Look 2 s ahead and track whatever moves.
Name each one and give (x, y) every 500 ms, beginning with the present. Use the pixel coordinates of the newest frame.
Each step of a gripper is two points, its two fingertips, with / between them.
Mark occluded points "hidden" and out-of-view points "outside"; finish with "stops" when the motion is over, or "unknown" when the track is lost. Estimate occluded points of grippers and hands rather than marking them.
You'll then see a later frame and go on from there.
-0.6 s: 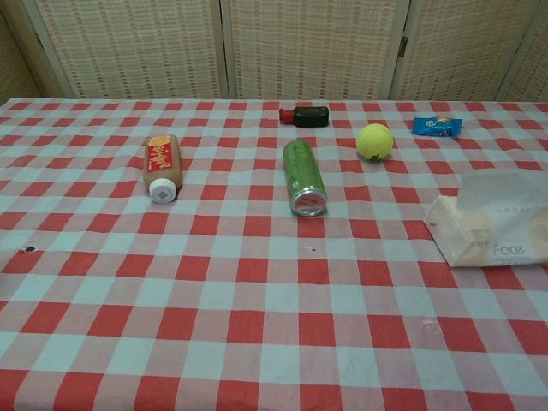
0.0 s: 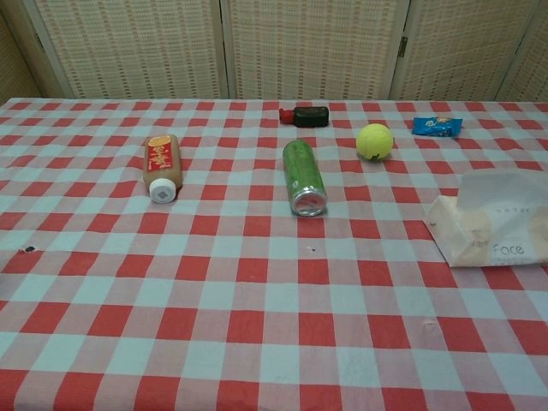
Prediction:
right gripper: outside outside (536, 151)/(546, 175) (538, 174)/(545, 191) (530, 175)/(539, 184)

